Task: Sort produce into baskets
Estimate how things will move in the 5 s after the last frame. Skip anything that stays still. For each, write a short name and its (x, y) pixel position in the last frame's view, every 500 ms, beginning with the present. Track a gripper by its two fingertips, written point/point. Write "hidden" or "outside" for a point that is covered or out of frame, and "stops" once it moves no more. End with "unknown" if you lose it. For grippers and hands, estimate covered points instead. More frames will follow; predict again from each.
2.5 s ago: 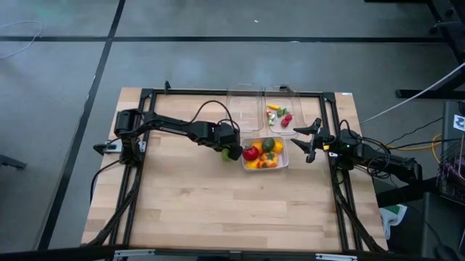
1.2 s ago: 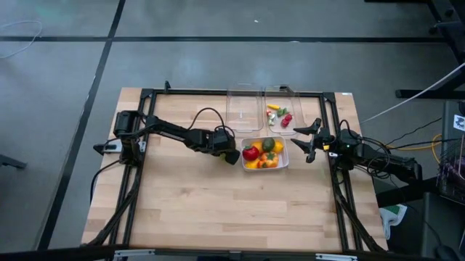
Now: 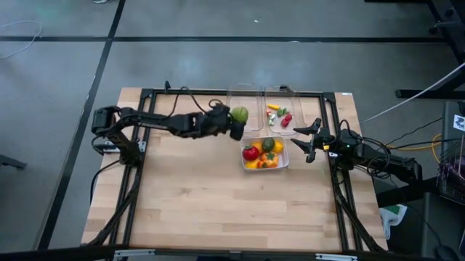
green chayote squash: (238, 116) (245, 98) (247, 94) (246, 102) (242, 107) (240, 109) stops
robot's left gripper: (236, 120)/(245, 125) (244, 102)/(253, 104) (244, 98)/(254, 100) (242, 107)/(252, 109) (236, 109)/(247, 112) (238, 107)/(249, 111) (237, 107)/(251, 112) (251, 101)/(261, 112) (243, 97)/(246, 115) (224, 108)/(222, 124) (199, 121)/(198, 130)

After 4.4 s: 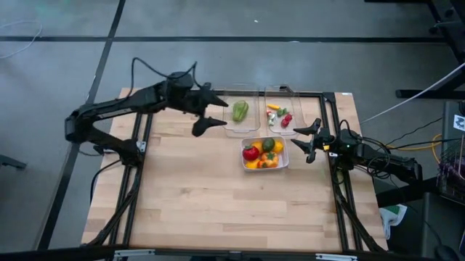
robot's left gripper: (229, 107)/(227, 124) (204, 119)/(202, 129) (185, 131)/(184, 136) (178, 136)/(177, 139) (182, 139)/(182, 139) (181, 140)/(181, 140) (182, 134)/(182, 135) stops

